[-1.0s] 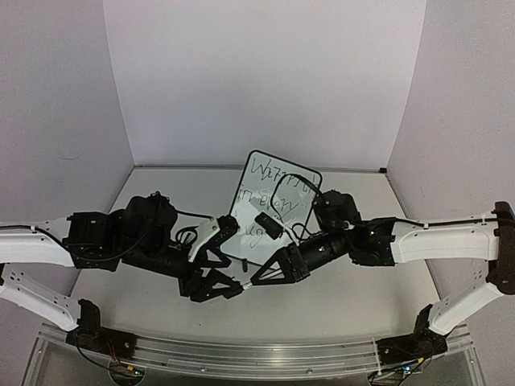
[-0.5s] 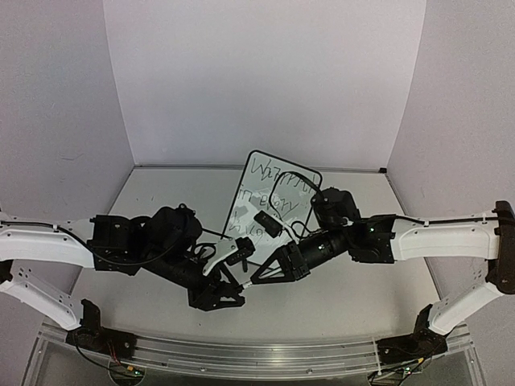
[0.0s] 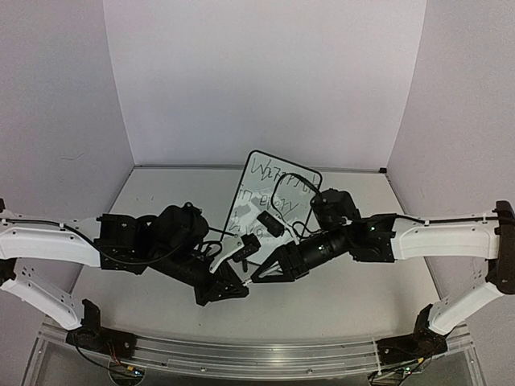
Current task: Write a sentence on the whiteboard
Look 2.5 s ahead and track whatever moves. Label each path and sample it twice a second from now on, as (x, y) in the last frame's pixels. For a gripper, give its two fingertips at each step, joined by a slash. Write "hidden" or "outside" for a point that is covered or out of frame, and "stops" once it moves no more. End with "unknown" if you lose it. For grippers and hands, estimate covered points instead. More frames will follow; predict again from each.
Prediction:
white marker with black cap: (257, 277) (191, 238) (177, 195) (176, 201) (182, 202) (185, 203)
left gripper: (249, 293)/(244, 286) (187, 259)/(183, 248) (170, 209)/(178, 206) (165, 209)/(186, 206) (140, 204)/(154, 201) (126, 200)/(135, 198)
right gripper: (253, 281)/(251, 277) (307, 216)/(307, 212) (322, 215)/(322, 211) (330, 212)/(331, 208) (358, 218)/(357, 210) (374, 221)/(373, 211)

